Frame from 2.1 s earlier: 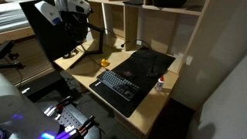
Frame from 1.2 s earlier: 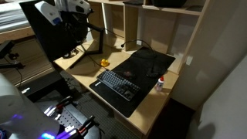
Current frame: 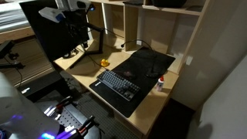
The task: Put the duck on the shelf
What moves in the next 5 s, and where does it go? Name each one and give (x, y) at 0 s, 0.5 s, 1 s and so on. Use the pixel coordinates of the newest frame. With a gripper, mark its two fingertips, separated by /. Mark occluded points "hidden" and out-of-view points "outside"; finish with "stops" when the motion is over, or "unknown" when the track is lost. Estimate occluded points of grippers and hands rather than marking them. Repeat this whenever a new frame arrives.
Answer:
black robot gripper: (76, 46)/(86, 47) (78, 46)/(89, 48) (83, 47)/(95, 50) (94, 47)/(105, 50) (93, 51)/(103, 55) (94, 54)/(103, 58) (95, 53)/(104, 57) (97, 55)/(105, 59) (98, 57)/(106, 61) (99, 59)/(107, 63) (101, 61)/(106, 63)

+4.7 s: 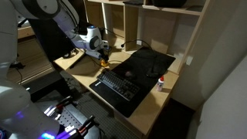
yellow rubber duck: (105, 63) (105, 63) (106, 57) (106, 54) (108, 48) (110, 27) (112, 17) (115, 7) (117, 0) hidden hidden
black robot gripper: (99, 59)/(107, 63) (102, 61)/(106, 63) (103, 55)/(107, 58) (104, 52)/(108, 54) (106, 46)/(110, 48) (108, 24)/(112, 26) (110, 15)/(114, 17) outside outside outside outside

